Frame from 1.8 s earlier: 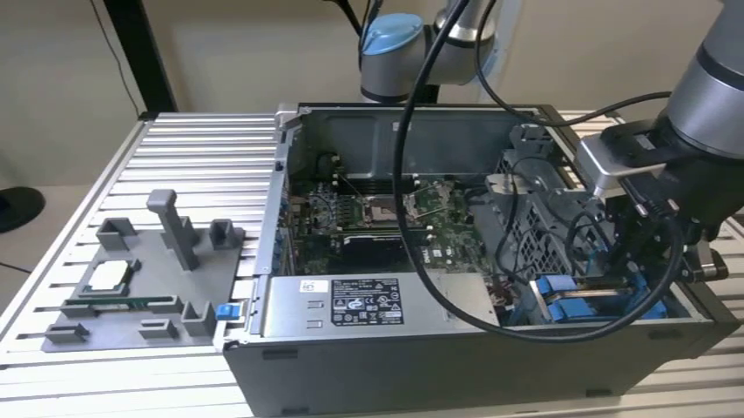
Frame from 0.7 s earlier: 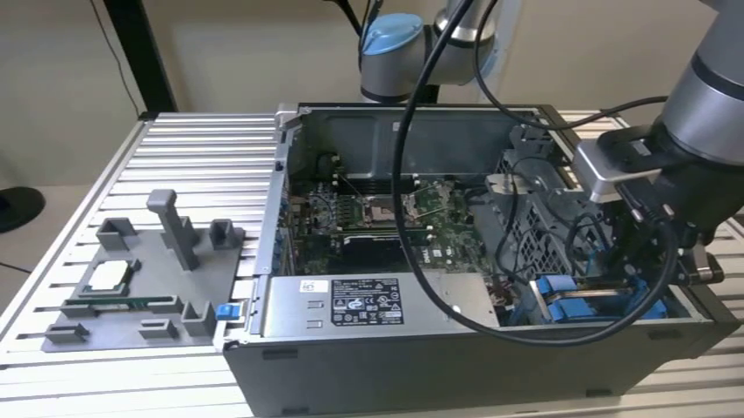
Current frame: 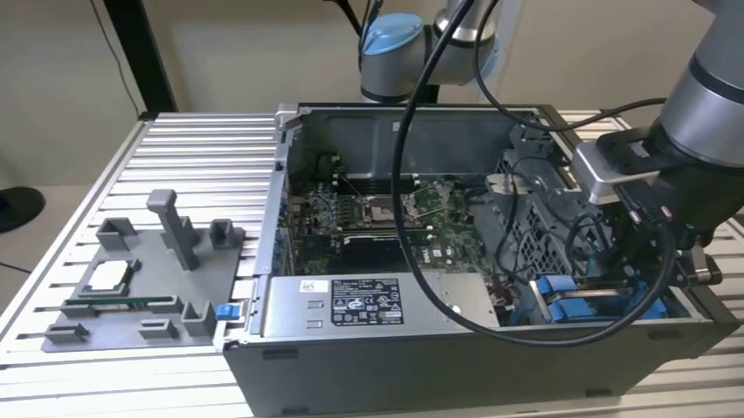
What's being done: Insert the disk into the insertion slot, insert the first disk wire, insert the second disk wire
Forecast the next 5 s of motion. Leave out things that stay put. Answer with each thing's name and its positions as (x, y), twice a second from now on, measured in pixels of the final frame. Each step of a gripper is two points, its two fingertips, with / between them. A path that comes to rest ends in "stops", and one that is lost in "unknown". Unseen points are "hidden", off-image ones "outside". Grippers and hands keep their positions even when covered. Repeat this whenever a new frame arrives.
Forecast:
gripper: (613, 269)/(613, 269) (613, 270)/(613, 270) (612, 271)/(612, 271) (610, 274)/(610, 274) (609, 275)/(609, 275) (617, 265)/(617, 265) (627, 251)/(627, 251) (628, 250)/(628, 250) (625, 251)/(625, 251) (618, 252)/(618, 252) (614, 252)/(614, 252)

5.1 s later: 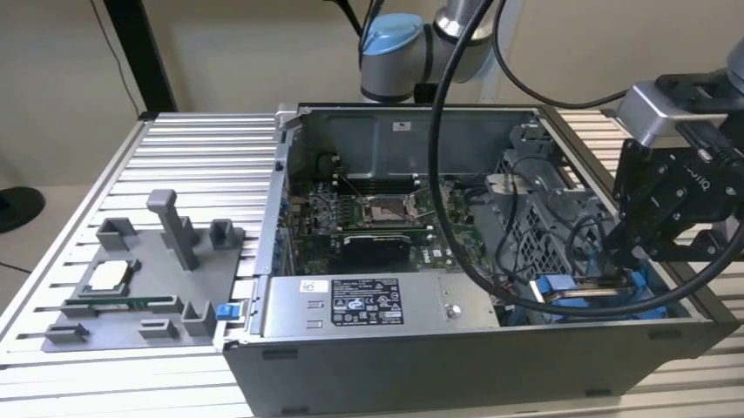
gripper: (613, 252)/(613, 252) (616, 252)/(616, 252) (628, 251)/(628, 251) (640, 248)/(640, 248) (648, 246)/(648, 246) (636, 204)/(685, 276) (638, 204)/(687, 275) (637, 205)/(686, 276) (633, 207)/(684, 278) stops

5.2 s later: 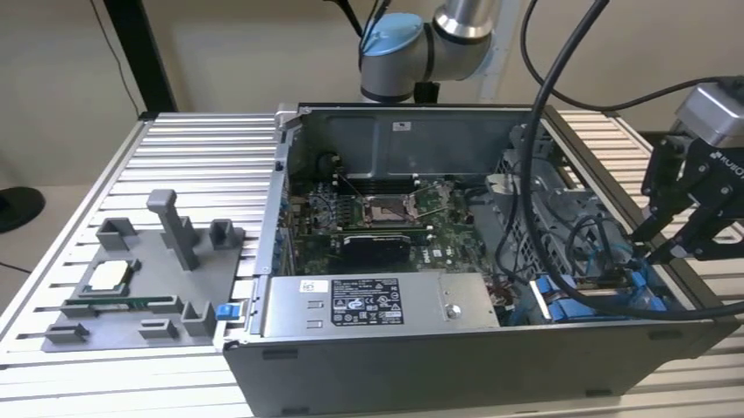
gripper: (628, 208)/(682, 278) (628, 209)/(681, 279) (627, 209)/(680, 278) (627, 210)/(680, 279) (627, 210)/(680, 279) (627, 210)/(680, 279) (642, 250)/(642, 250) (642, 250)/(642, 250) (636, 233)/(658, 262) (626, 210)/(679, 280) (626, 212)/(679, 283)

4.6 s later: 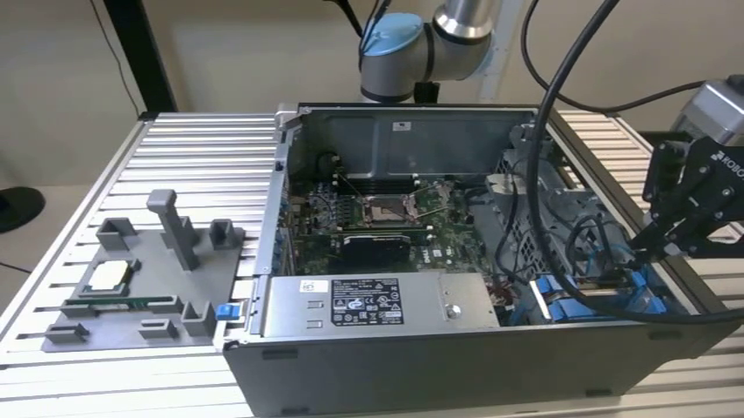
black disk cable: (589, 237) (589, 237) (589, 237) (589, 237) (589, 237) (590, 236) (591, 235) (590, 232) (587, 230) (580, 227) (572, 228)
gripper: (625, 210)/(679, 281) (626, 212)/(679, 283) (627, 213)/(681, 284) (629, 214)/(684, 284) (643, 254)/(643, 254) (641, 252)/(641, 252) (646, 246)/(646, 246) (644, 239)/(644, 239) (631, 236)/(631, 236) (616, 234)/(616, 234) (597, 235)/(597, 235)

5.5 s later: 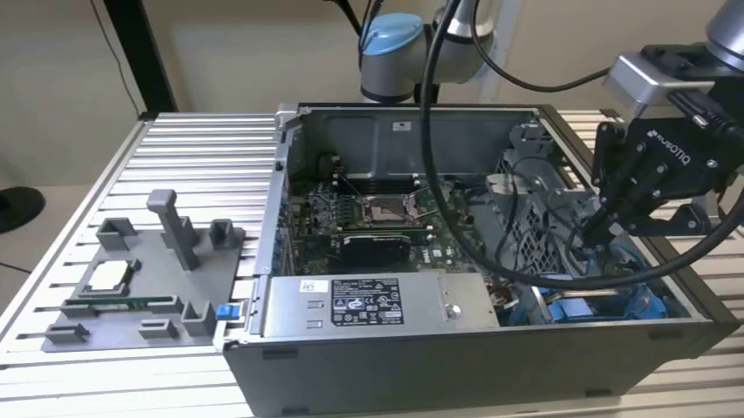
black disk cable: (570, 229) (568, 232) (567, 235) (570, 237) (572, 239) (574, 242) stops
gripper: (591, 236)/(591, 236) (588, 242)/(588, 242) (586, 250)/(586, 250) (590, 260)/(590, 260) (597, 270)/(597, 270) (601, 277)/(601, 277) (601, 278)/(601, 278) (601, 278)/(601, 278) (604, 279)/(604, 279) (608, 277)/(608, 277) (605, 269)/(605, 269)

